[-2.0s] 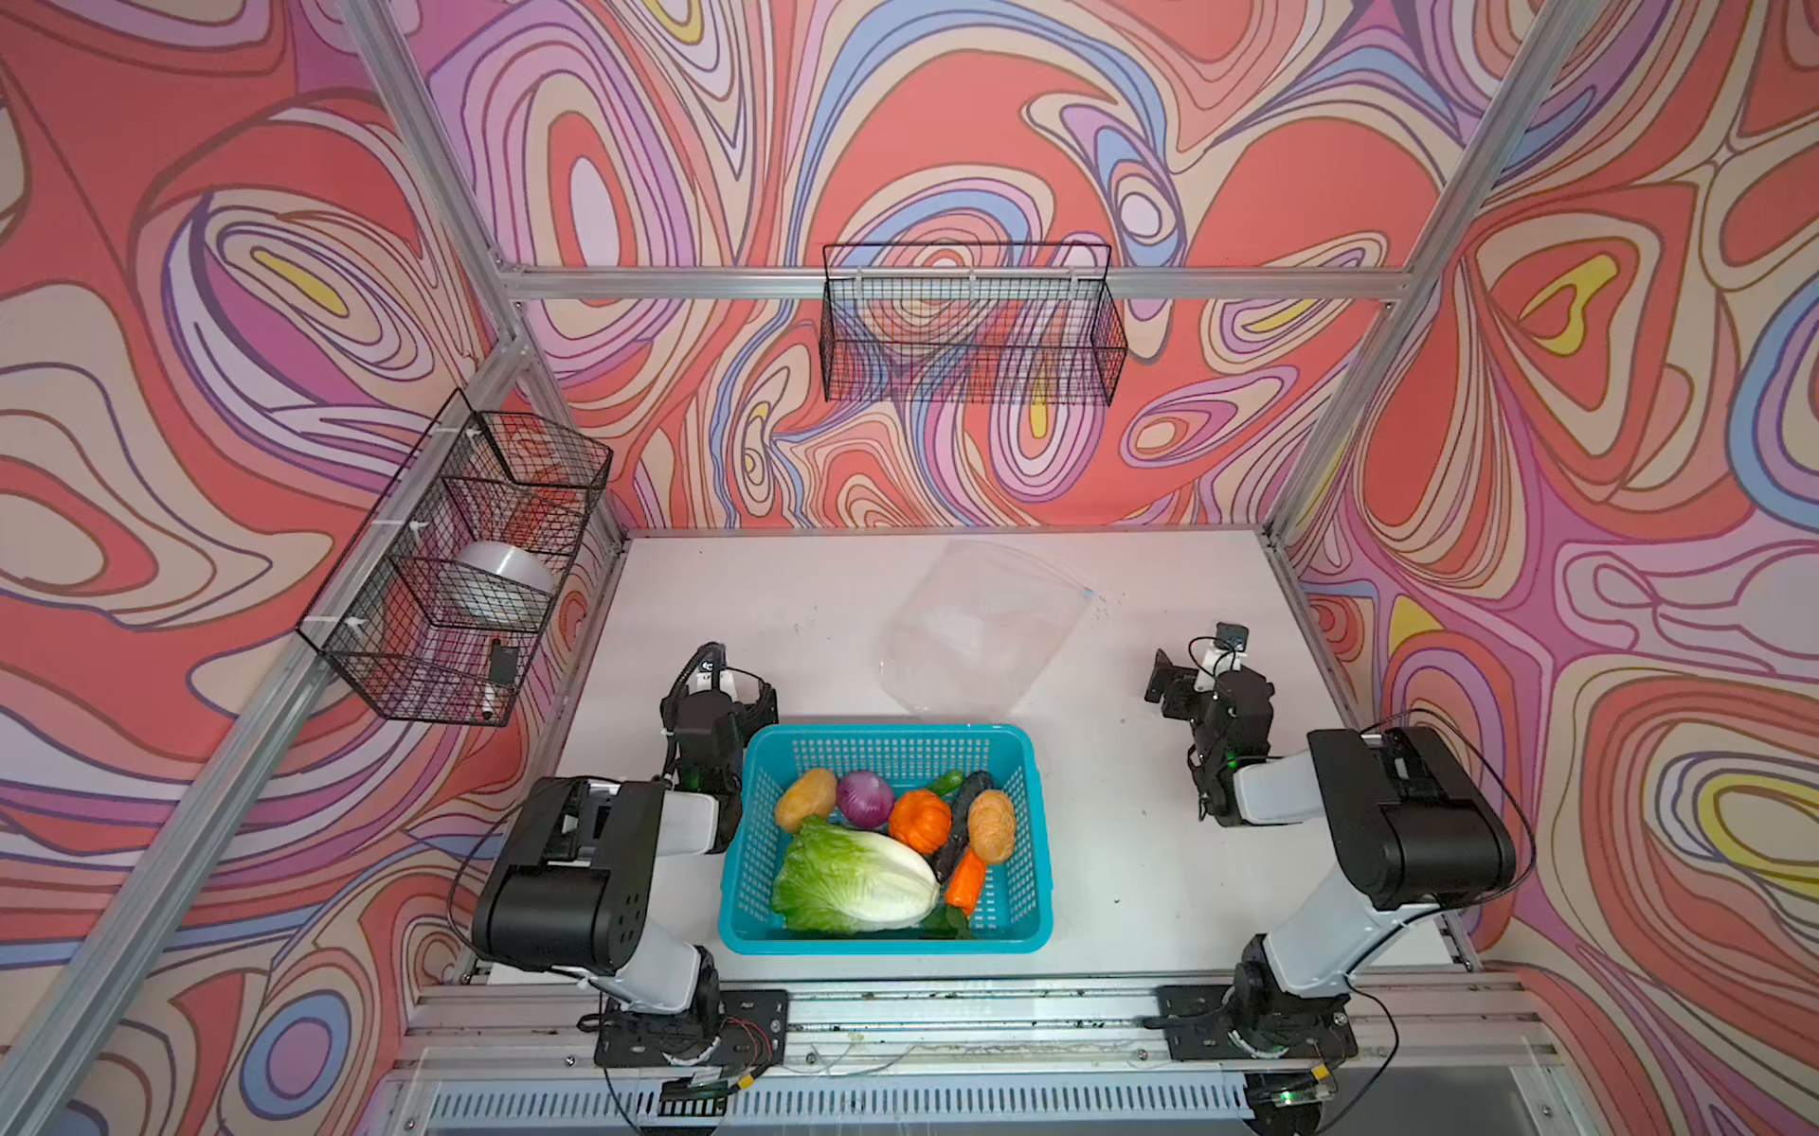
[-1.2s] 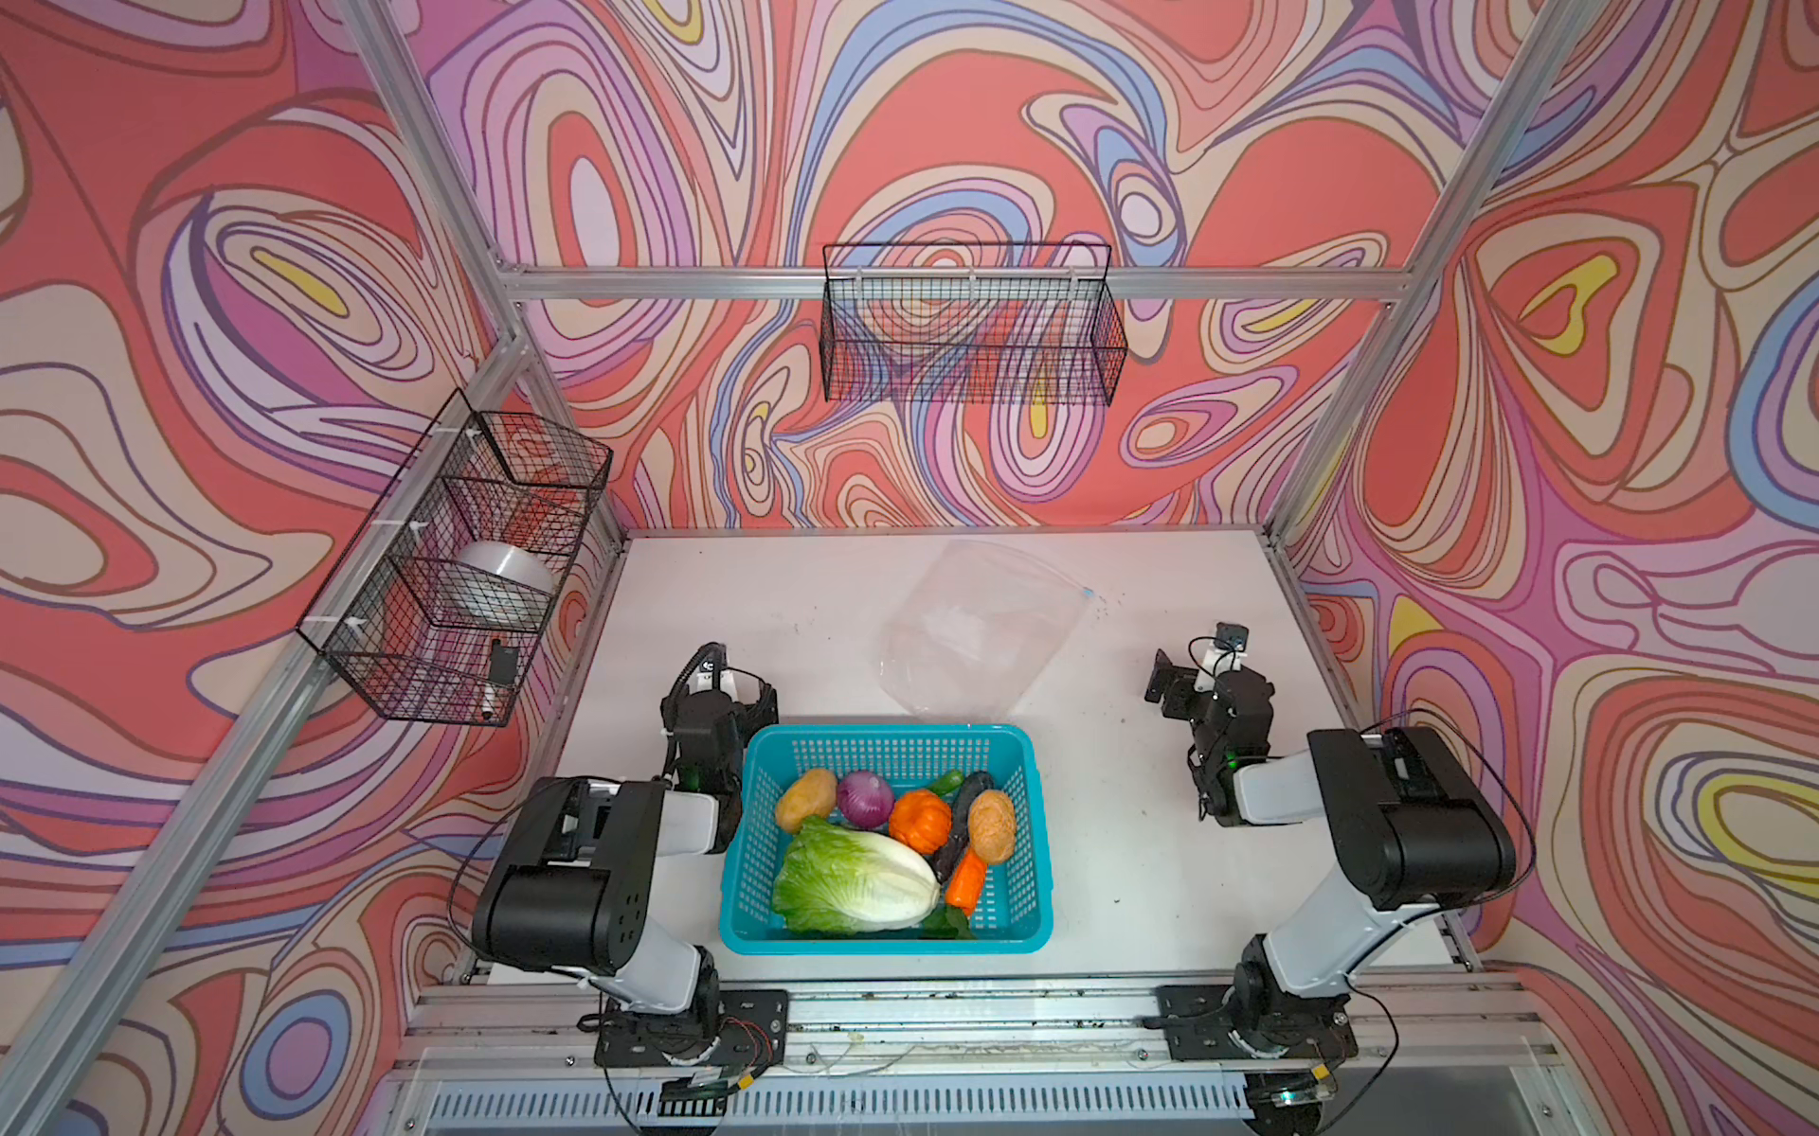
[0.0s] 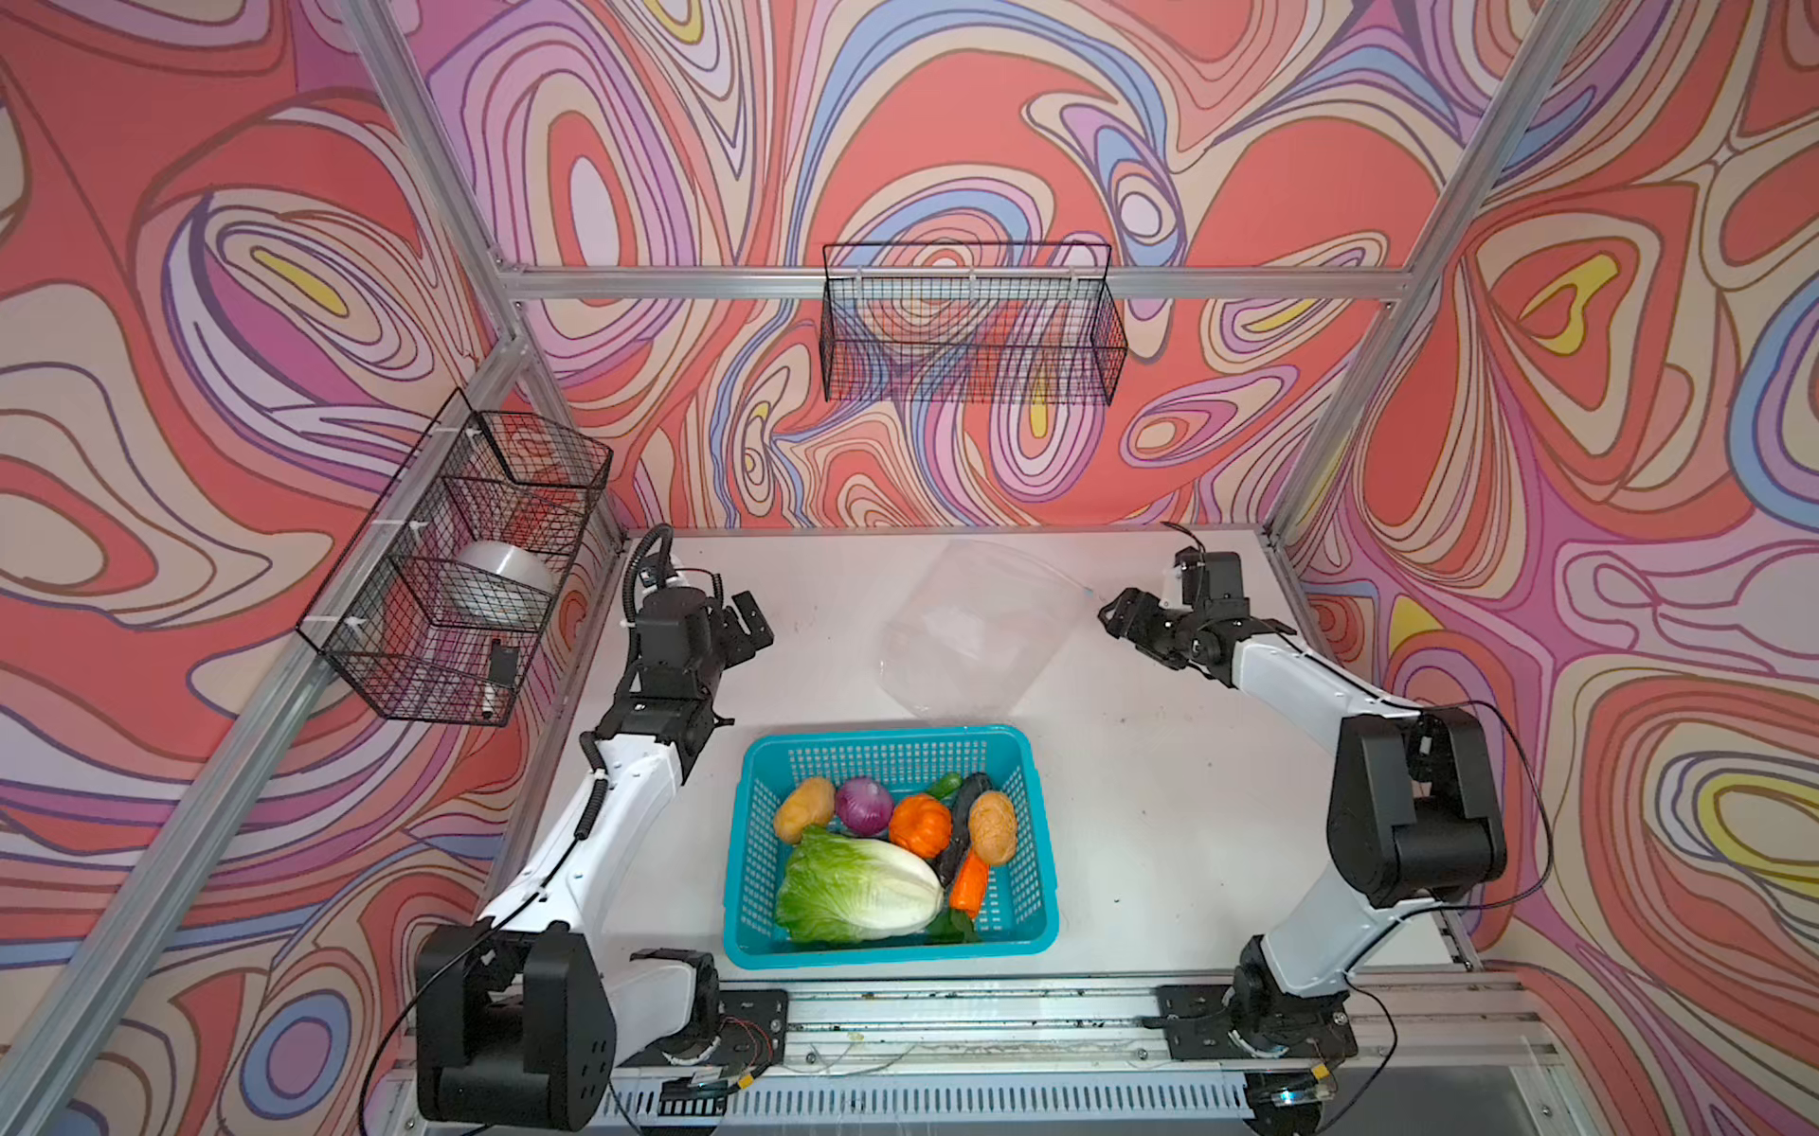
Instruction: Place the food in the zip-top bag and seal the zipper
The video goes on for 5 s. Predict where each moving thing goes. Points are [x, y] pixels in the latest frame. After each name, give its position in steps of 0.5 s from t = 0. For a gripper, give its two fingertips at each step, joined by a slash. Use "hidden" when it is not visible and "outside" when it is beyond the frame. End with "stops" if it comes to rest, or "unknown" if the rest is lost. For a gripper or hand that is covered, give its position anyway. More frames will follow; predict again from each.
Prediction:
clear zip-top bag: [981, 630] [981, 630] [981, 630] [981, 630] [1046, 646] [1094, 694] [1114, 721] stops
teal plastic basket: [892, 843] [892, 843] [892, 843] [892, 843] [892, 843] [892, 843] [892, 843] [892, 843] [884, 835] [855, 741] [875, 662]
orange tomato: [921, 826] [921, 826] [921, 826] [921, 826] [921, 826] [921, 826] [921, 826] [921, 826] [915, 821] [873, 750] [890, 687]
purple onion: [861, 807] [861, 807] [861, 807] [861, 807] [861, 807] [861, 807] [861, 807] [861, 807] [858, 798] [864, 699] [918, 648]
round tan potato: [992, 826] [992, 826] [992, 826] [992, 826] [992, 826] [992, 826] [992, 826] [992, 826] [986, 818] [907, 798] [881, 738]
oblong yellow-brown potato: [804, 809] [804, 809] [804, 809] [804, 809] [804, 809] [804, 809] [804, 809] [804, 809] [801, 801] [838, 667] [912, 611]
green napa cabbage: [855, 889] [855, 889] [855, 889] [855, 889] [855, 889] [855, 889] [855, 889] [855, 889] [853, 880] [801, 738] [850, 642]
orange carrot: [969, 886] [969, 886] [969, 886] [969, 886] [969, 886] [969, 886] [969, 886] [969, 886] [964, 878] [858, 815] [844, 730]
dark eggplant: [964, 818] [964, 818] [964, 818] [964, 818] [964, 818] [964, 818] [964, 818] [964, 818] [958, 812] [909, 778] [909, 730]
robot's left gripper: [684, 627]/[751, 599] [806, 655]/[859, 625] [848, 655]/[901, 628] [837, 651]/[890, 623] [836, 660]/[889, 632] [877, 648]/[928, 622] [855, 663]/[908, 633] [753, 684]/[804, 641] [749, 692]/[800, 649] [752, 681]/[804, 638] [771, 673]/[822, 631]
robot's right gripper: [1100, 613]/[1137, 635] [1040, 664]/[1069, 695] [1031, 664]/[1046, 685] [1030, 663]/[1030, 663] [1120, 649]/[1121, 649] [1184, 738]/[1198, 742] [1061, 677]/[1117, 664] [958, 761]/[999, 715] [949, 742]/[969, 718] [958, 724]/[967, 719] [961, 703]/[971, 704]

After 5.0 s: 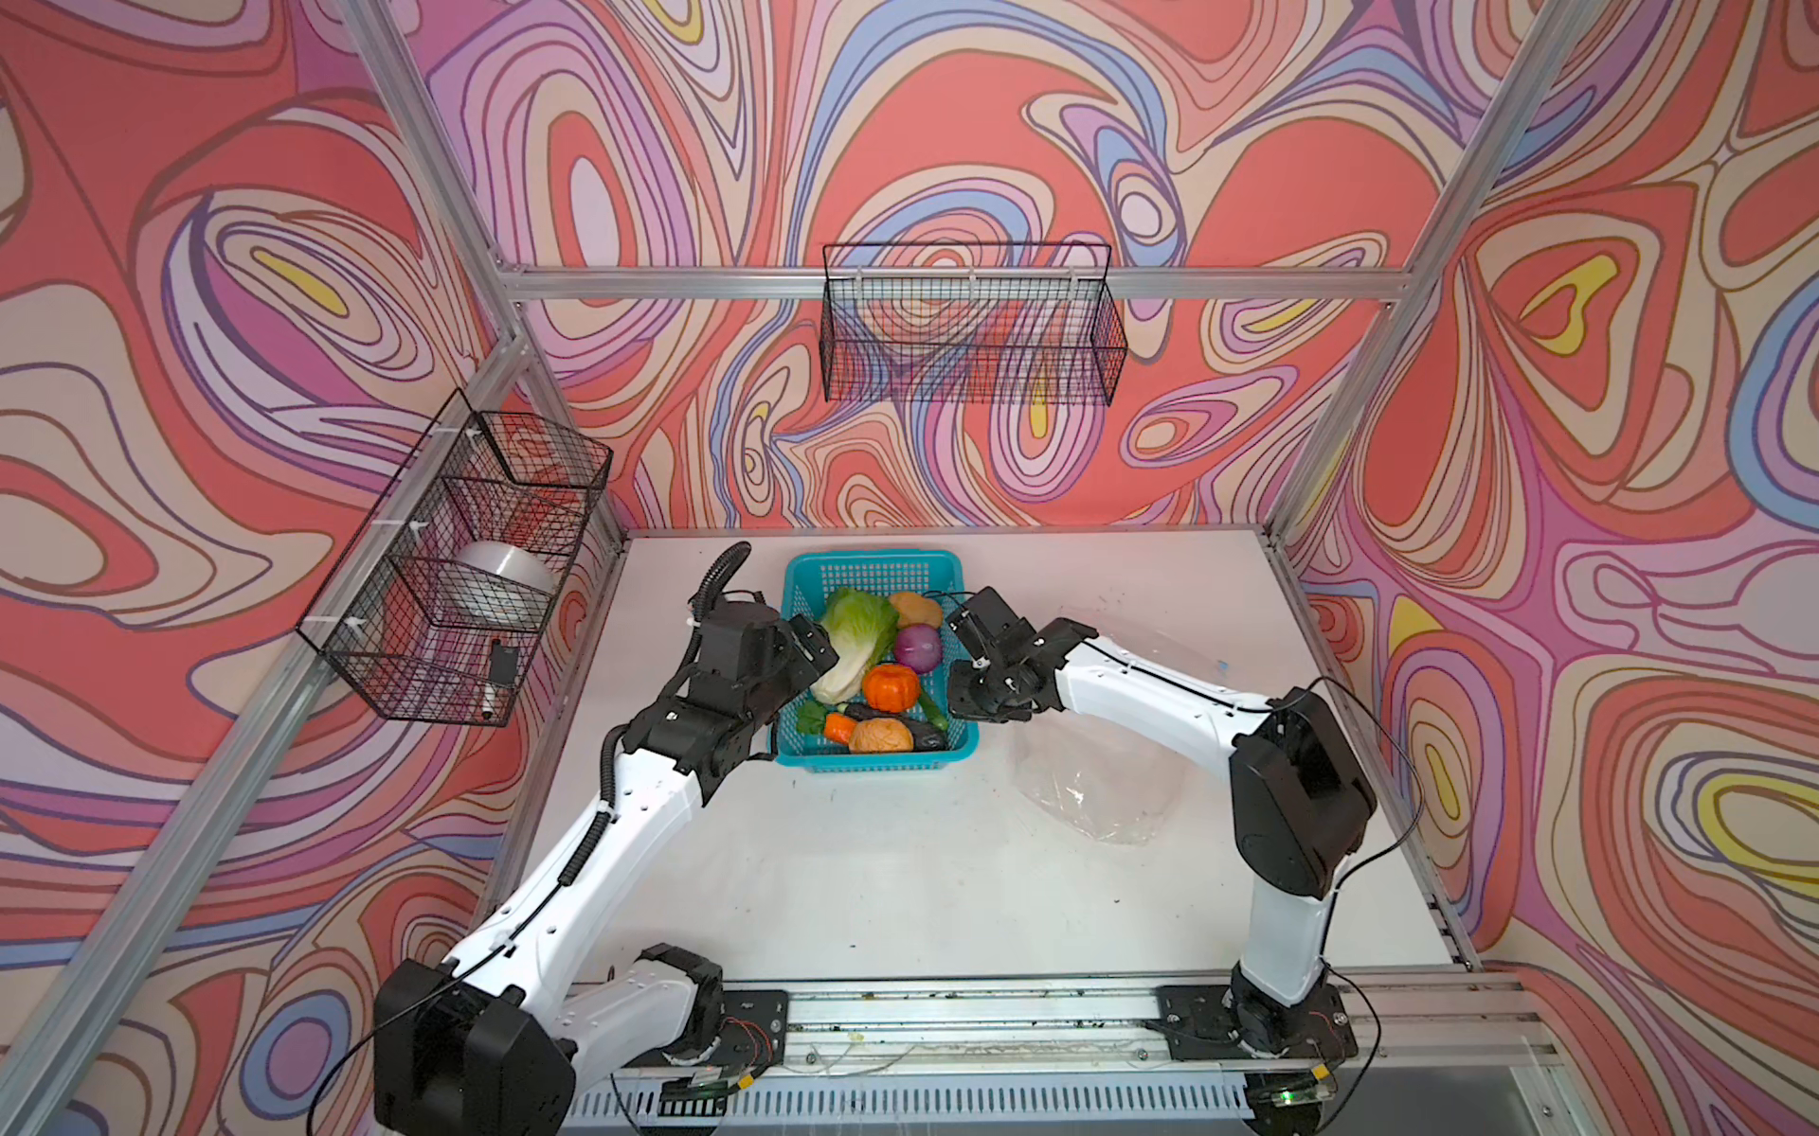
clear zip-top bag: [1114, 721] [1114, 721] [1114, 721] [1113, 721] [1111, 715] [1130, 668] [1107, 613] [1057, 667] [1060, 676] stops
oblong yellow-brown potato: [912, 611] [950, 614] stops
robot's left gripper: [771, 673]/[822, 631] [802, 662]/[851, 623] [854, 636]/[903, 606] [904, 632]/[958, 612] [906, 634]/[959, 614] [920, 610]/[970, 581] [921, 599]/[967, 563] [872, 652]/[906, 604] [921, 653]/[936, 617] [947, 642]/[959, 608] [934, 649]/[948, 609]
robot's right gripper: [961, 703]/[971, 704] [979, 710]/[1001, 715] [1129, 611]/[1174, 642] [1193, 688]/[1234, 721] [1190, 699]/[1197, 705] [1199, 615]/[1200, 615] [1092, 532]/[1093, 531] [1003, 658]/[1004, 657] stops

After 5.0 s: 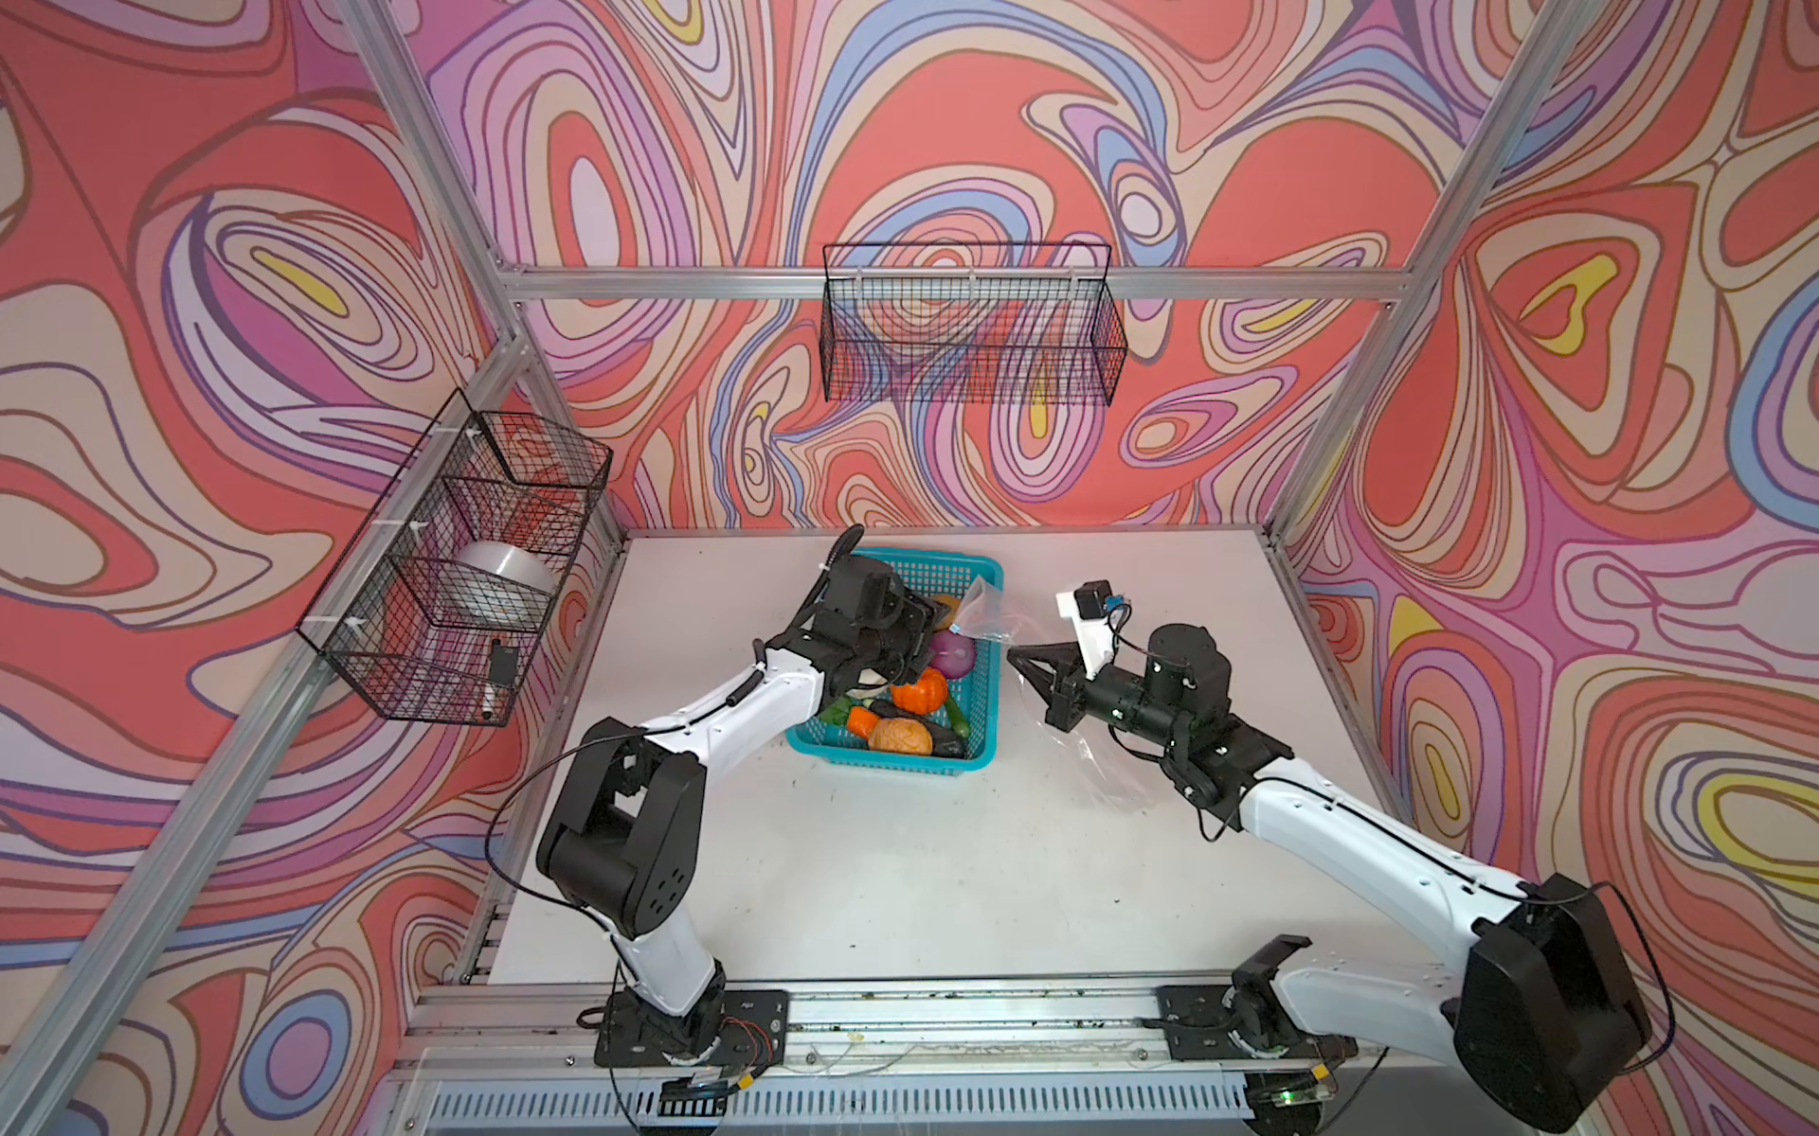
clear zip-top bag: [1066, 682] [1066, 682] [1066, 682] [1049, 661] [986, 583] [1015, 617] [1043, 650] [1061, 668] [1076, 652] [1135, 653] [1102, 682]
robot's left gripper: [934, 649]/[948, 609] [934, 644]/[948, 602] [962, 628]/[970, 602] [970, 603]/[970, 603] [968, 526]/[968, 526] [1009, 580]/[1009, 580] [1017, 586]/[1017, 586] [1026, 588]/[1026, 588] [1017, 592]/[1017, 592] [1024, 637]/[1024, 637] [985, 645]/[985, 645]
robot's right gripper: [1008, 654]/[1009, 654] [1008, 654]/[1009, 654] [1007, 655]/[1008, 655] [1001, 660]/[1017, 648] [1013, 625]/[1036, 609] [1015, 536]/[1043, 547] [1041, 585]/[1063, 606] [1039, 584]/[1047, 592] [1082, 588]/[1083, 589] [1090, 598]/[1091, 598] [1096, 624]/[1097, 624]

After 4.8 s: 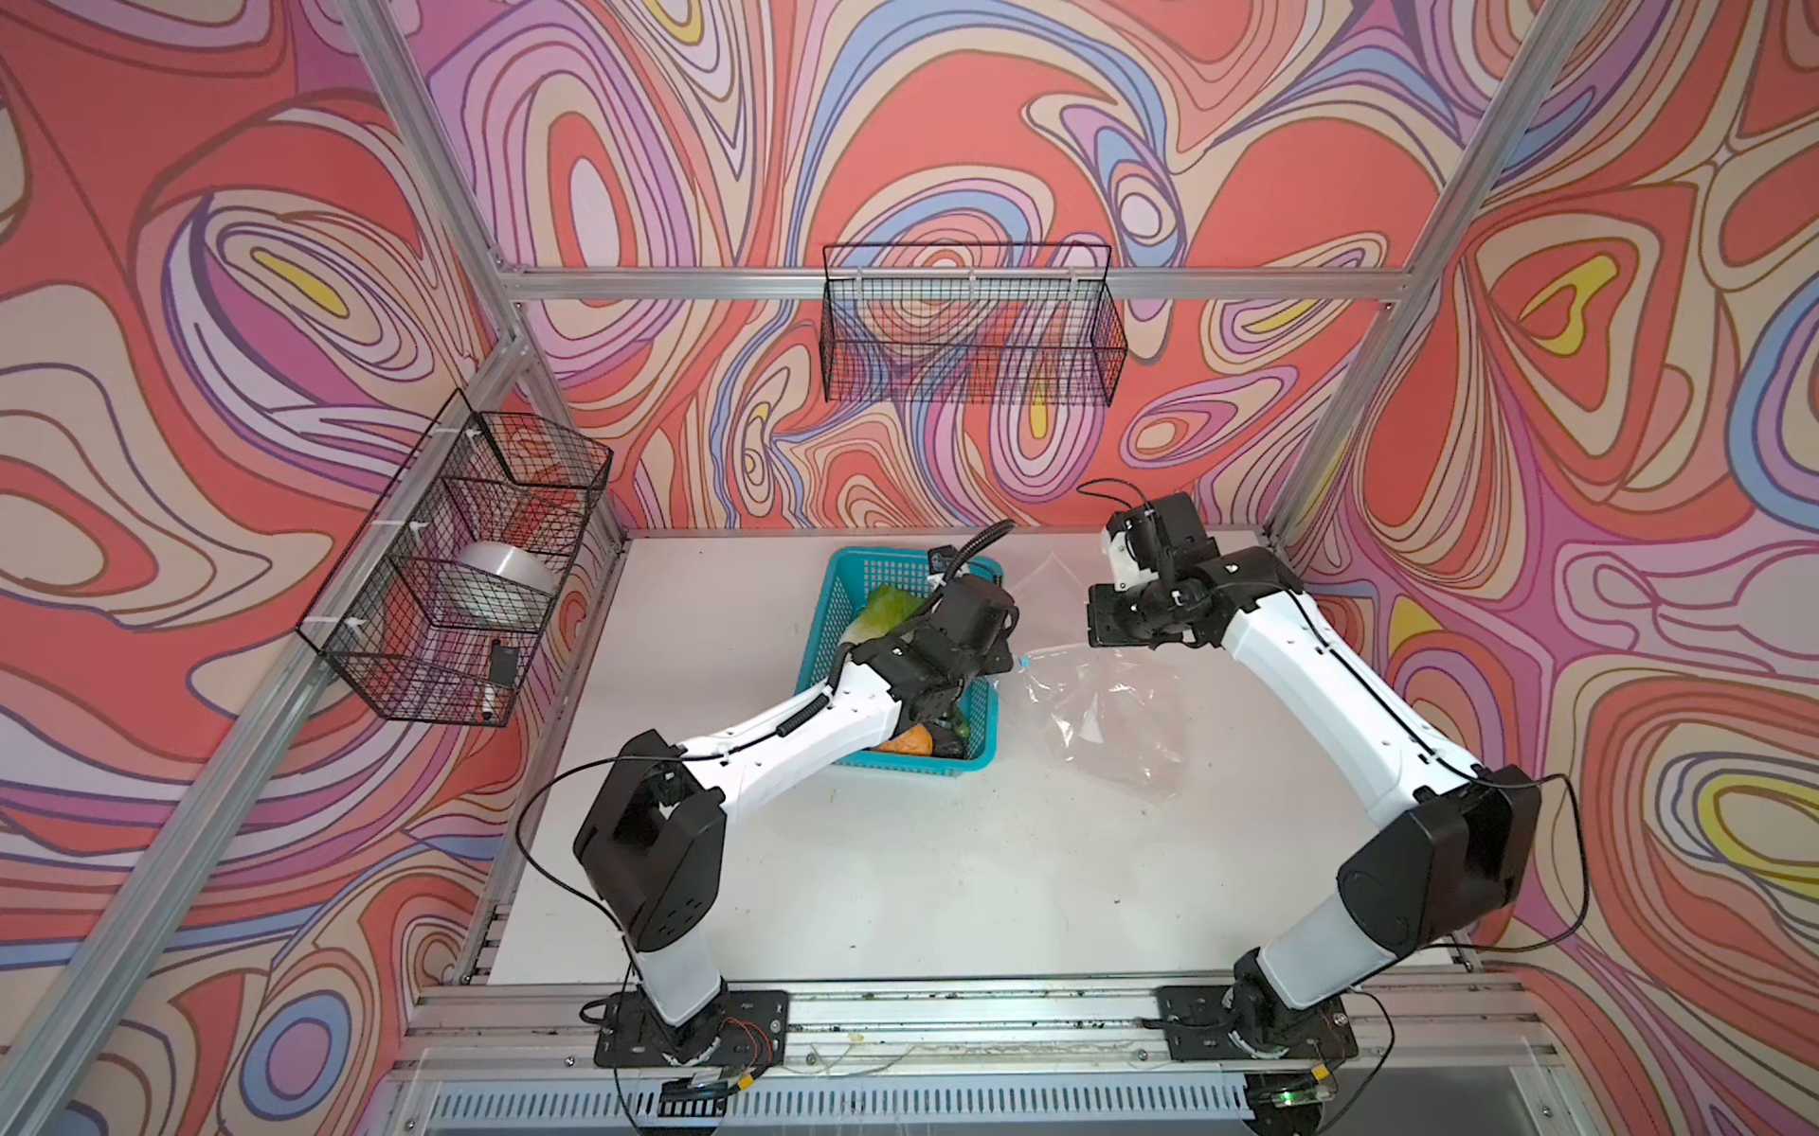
orange tomato: hidden hidden [918, 690] [918, 690] [918, 690] hidden hidden hidden [1006, 633] [1045, 617] [1038, 634]
robot's left gripper: [984, 630]/[984, 630] [979, 656]/[1006, 654] [922, 626]/[969, 620] [887, 689]/[951, 692] [900, 680]/[960, 691] [896, 691]/[953, 706] [903, 692]/[945, 703] [899, 677]/[945, 683] [960, 654]/[1003, 652] [1040, 634]/[1072, 622] [1024, 655]/[1059, 639]
robot's right gripper: [1095, 625]/[1097, 625] [1078, 624]/[1078, 624] [1067, 639]/[1068, 639] stops

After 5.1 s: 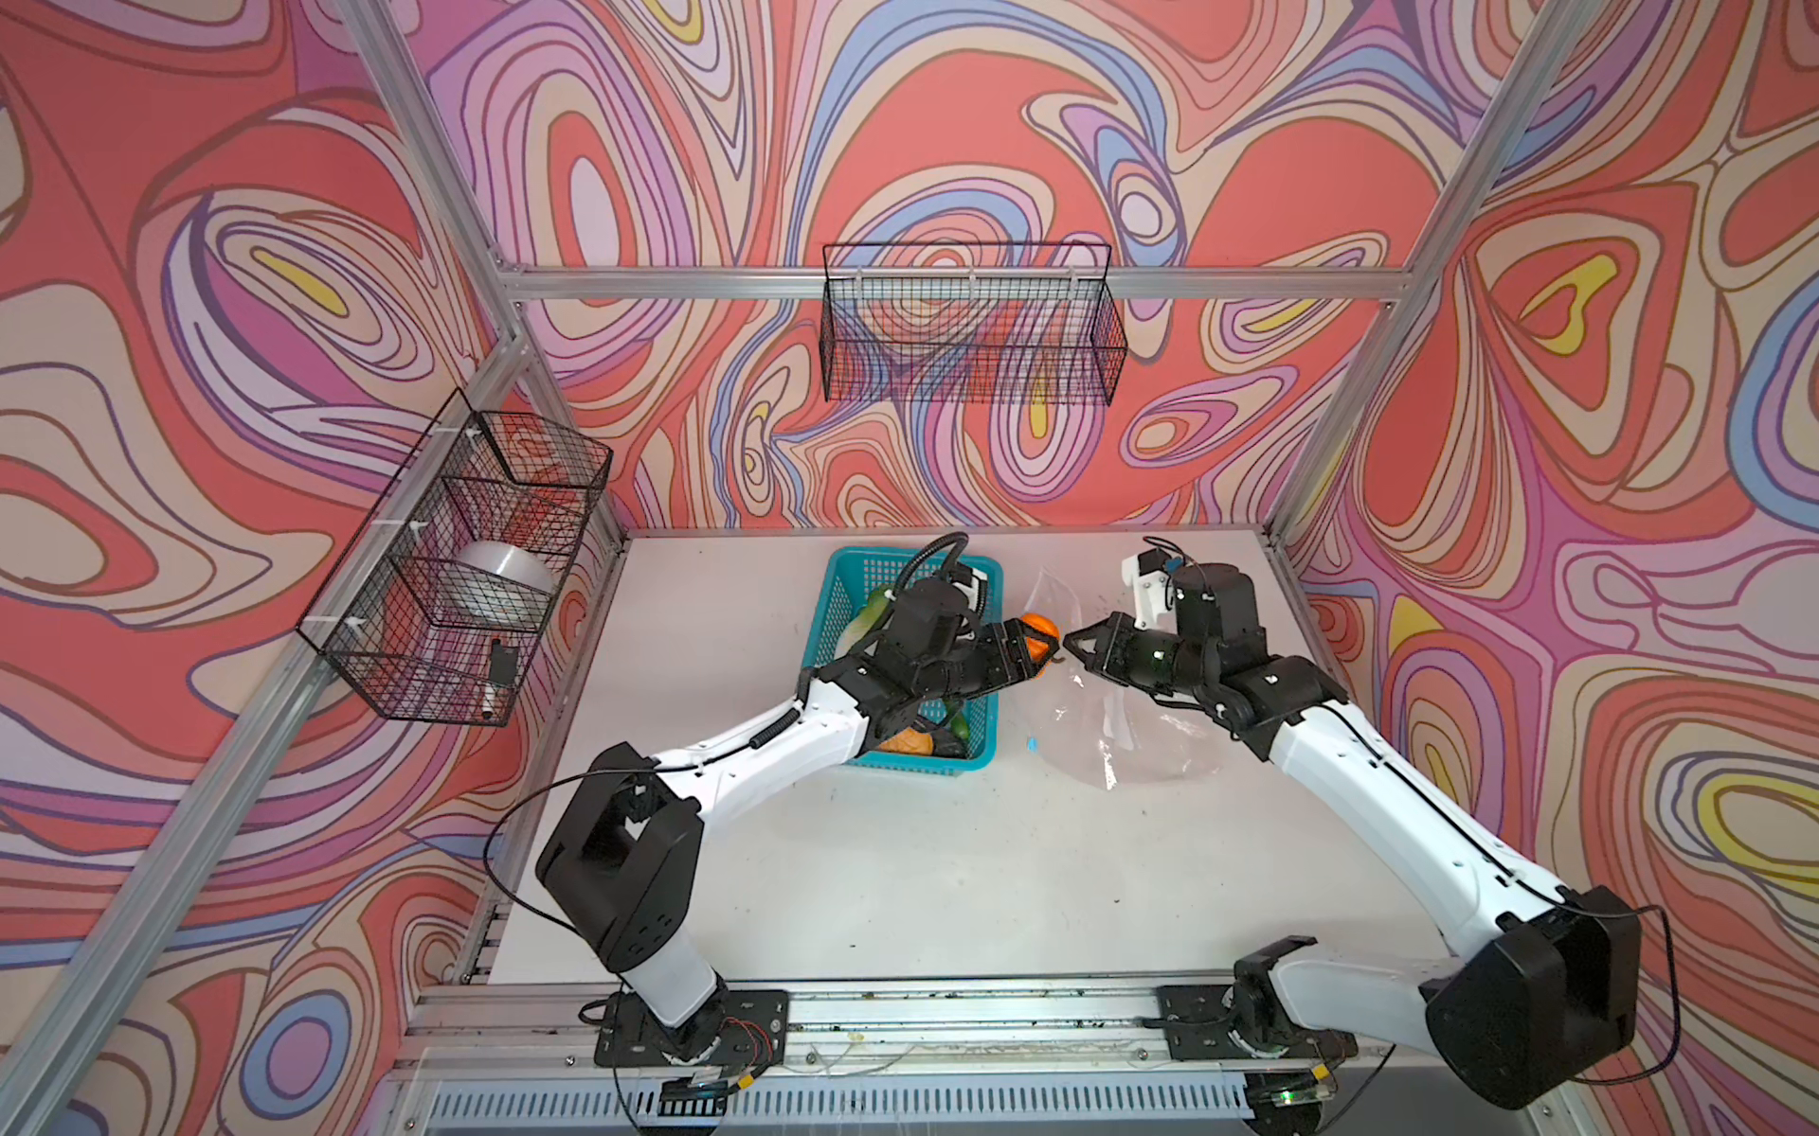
orange tomato: [1034, 639] hidden hidden [1111, 722] [1120, 710] stops
purple onion: hidden hidden hidden hidden [952, 653] [952, 653] [952, 653] hidden hidden [944, 639] [1000, 641]
robot's left gripper: [1018, 662]/[1056, 647] [1009, 678]/[1057, 676] [991, 687]/[1060, 688] [990, 662]/[1061, 661] [904, 662]/[971, 651] [921, 662]/[976, 654] [918, 658]/[970, 648] [936, 659]/[977, 651] [937, 658]/[973, 651] [925, 647]/[962, 637] [982, 645]/[1017, 634]

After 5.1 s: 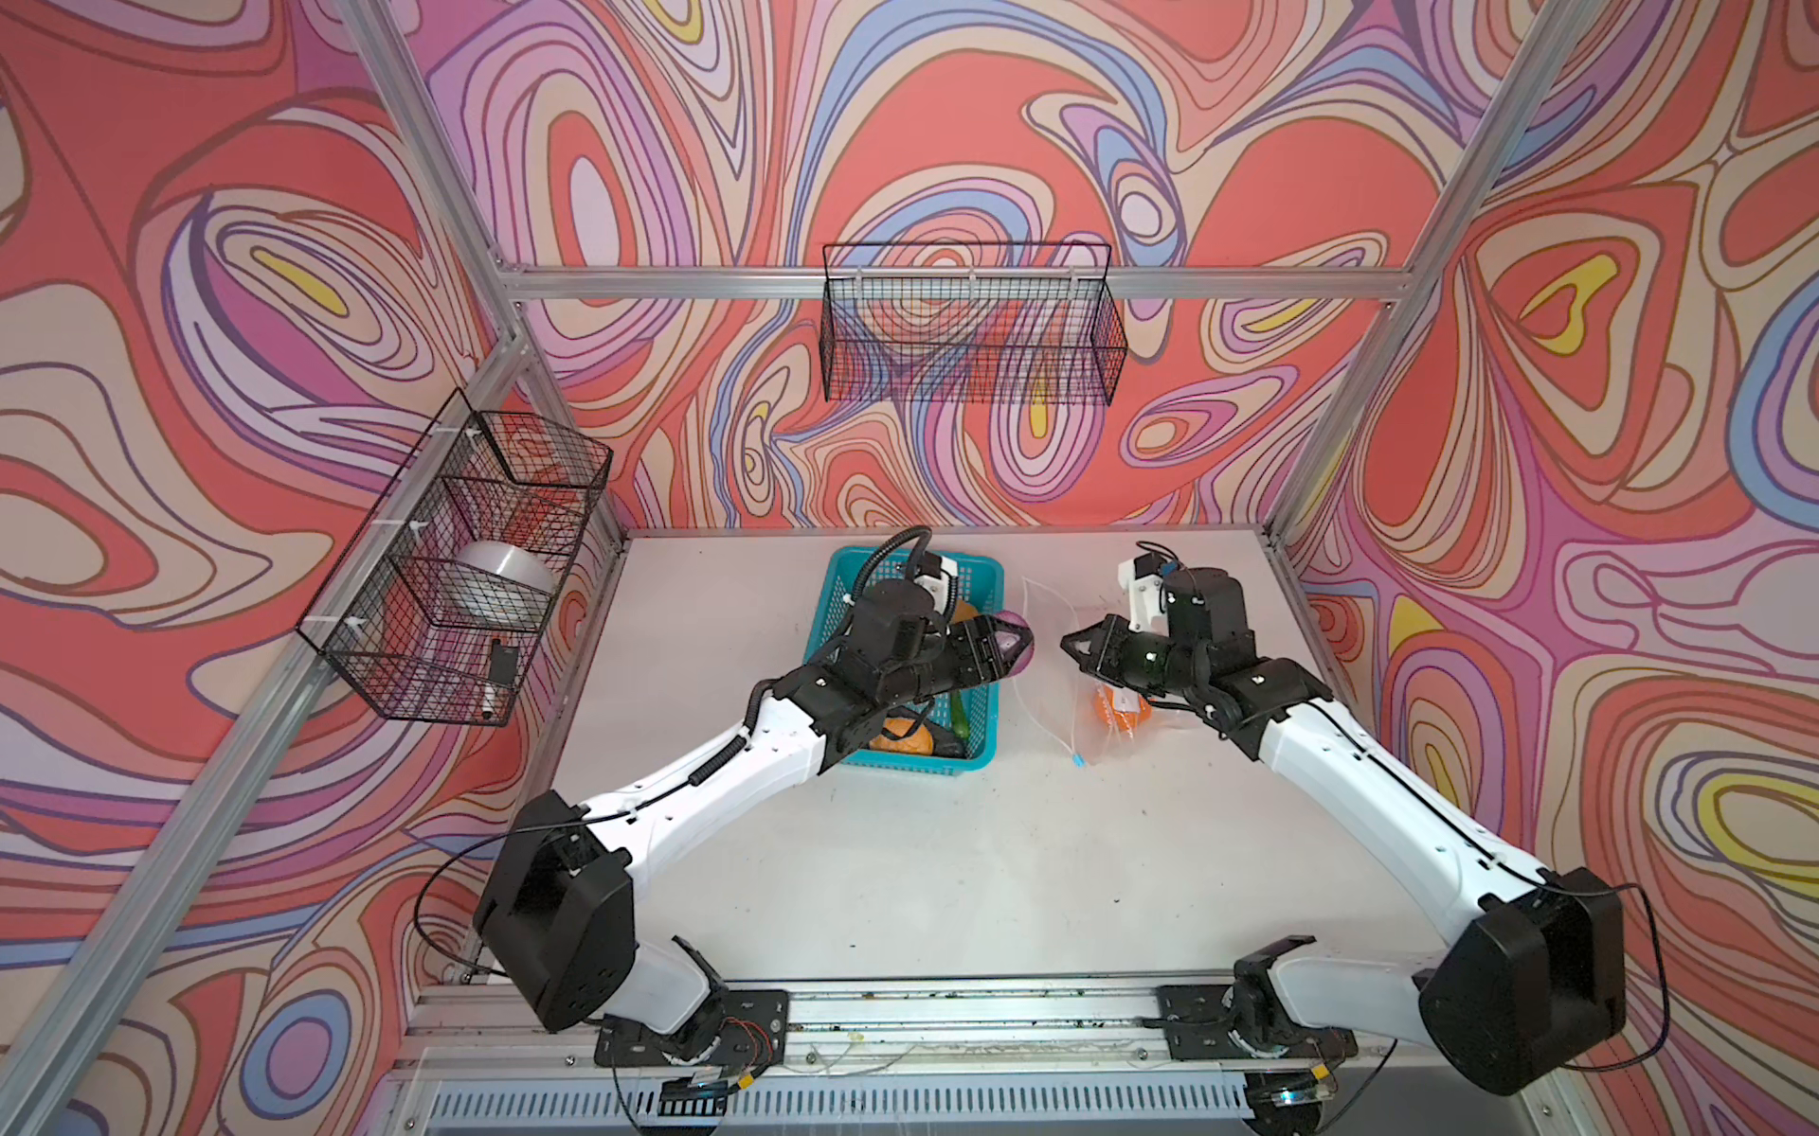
purple onion: [1009, 642] [1043, 653] [1028, 661] [1023, 690] [1100, 730] stops
robot's left gripper: [990, 647]/[1025, 636] [1024, 660]/[1059, 650] [1004, 661]/[1045, 655] [992, 671]/[1044, 665] [987, 667]/[1050, 660] [913, 641]/[986, 638] [848, 719]/[920, 717] [871, 734]/[939, 737] [882, 742]/[938, 745] [885, 733]/[938, 735] [897, 678]/[952, 677]

